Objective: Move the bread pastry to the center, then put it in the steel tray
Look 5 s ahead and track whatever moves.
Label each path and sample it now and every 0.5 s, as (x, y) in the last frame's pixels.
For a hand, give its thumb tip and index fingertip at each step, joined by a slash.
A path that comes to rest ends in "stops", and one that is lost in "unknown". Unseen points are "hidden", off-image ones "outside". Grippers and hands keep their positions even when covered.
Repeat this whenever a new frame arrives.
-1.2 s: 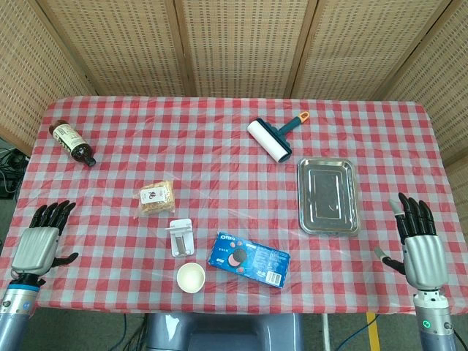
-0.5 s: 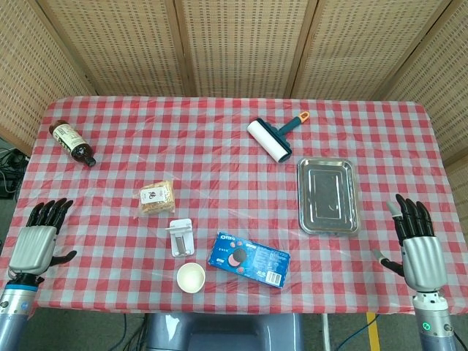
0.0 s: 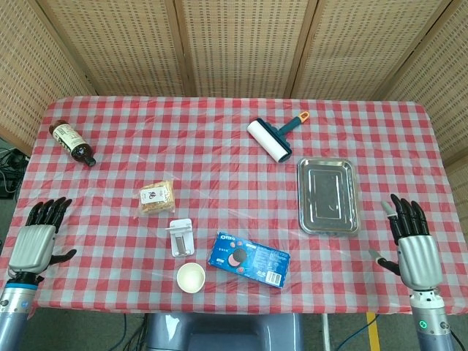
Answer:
packaged bread pastry: (156, 198) (156, 198) (156, 198) (158, 196) (165, 182) (189, 166) (234, 167) (242, 179) stops
left robot hand: (75, 251)/(71, 200) (96, 232)/(96, 181) (137, 214)/(145, 168) (155, 211)/(163, 170) (163, 196)/(168, 165) (186, 180)/(192, 149) (227, 177)/(238, 144) (213, 178)/(225, 136) (152, 191)/(159, 144) (105, 228)/(105, 181) (88, 236)/(82, 189)
right robot hand: (370, 250)/(382, 202) (371, 249)/(385, 200) (377, 247)/(393, 197) (379, 246)/(395, 195) (382, 246)/(400, 196) (385, 245)/(406, 194) (390, 243)/(413, 192) (389, 244)/(412, 194) (382, 246)/(399, 195) (369, 240)/(383, 187) (330, 222)/(331, 165)

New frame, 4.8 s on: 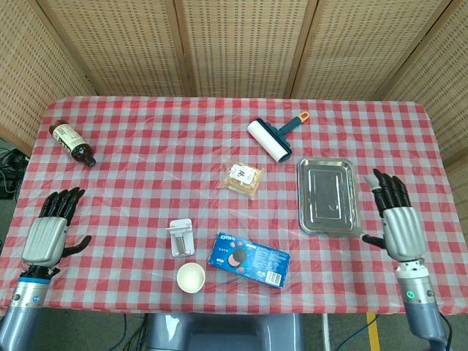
packaged bread pastry: (242, 179) (242, 179) (242, 179) (242, 179) (242, 180) (243, 182) (251, 179) (295, 169) (326, 183) (325, 190) (324, 193)
left robot hand: (90, 237)/(84, 190) (86, 234)/(78, 187) (89, 234)/(83, 187) (90, 233)/(84, 186) (89, 231)/(82, 185) (88, 230)/(81, 184) (90, 231)/(83, 185) (94, 235)/(90, 189) stops
right robot hand: (358, 233)/(366, 176) (288, 205)/(277, 149) (268, 199)/(256, 150) (257, 197)/(244, 153) (251, 199)/(239, 157) (248, 198)/(238, 163) (256, 195)/(248, 160) (303, 188)/(300, 150) (335, 200)/(334, 162) (338, 199)/(339, 155) (350, 201)/(357, 151)

